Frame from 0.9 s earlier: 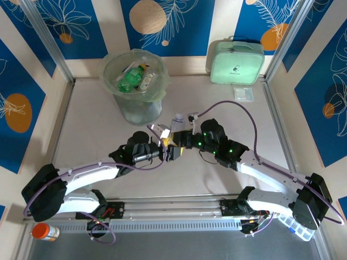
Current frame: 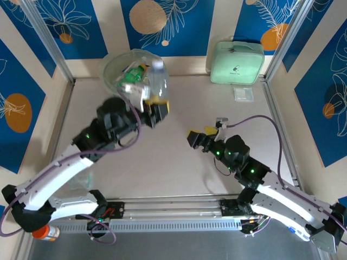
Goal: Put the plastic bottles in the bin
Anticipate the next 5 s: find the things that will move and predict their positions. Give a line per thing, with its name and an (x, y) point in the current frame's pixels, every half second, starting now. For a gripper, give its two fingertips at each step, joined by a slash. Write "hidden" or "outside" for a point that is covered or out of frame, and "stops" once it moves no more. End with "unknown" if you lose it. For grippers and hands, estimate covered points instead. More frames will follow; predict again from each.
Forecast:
clear plastic bottle with white cap: (158, 83) (117, 50) (116, 56) (116, 62) (116, 67) stops
robot's left gripper: (158, 98)/(167, 102) (113, 63)/(123, 64) (106, 67)/(116, 67) (109, 72)/(124, 72) (109, 71)/(122, 71) (105, 68)/(118, 68) (111, 70)/(120, 70) (100, 80)/(124, 82) (99, 117)/(122, 121) (103, 131)/(123, 134) (105, 121)/(123, 124)
robot's right gripper: (190, 130)/(205, 128) (180, 136)/(197, 133) (177, 136)/(193, 132) (175, 137)/(191, 132) (176, 136)/(192, 132) (175, 135)/(192, 131) (175, 135)/(192, 131) (175, 133)/(193, 126) (194, 127)/(213, 122) (219, 119)/(240, 120) (223, 125)/(241, 127)

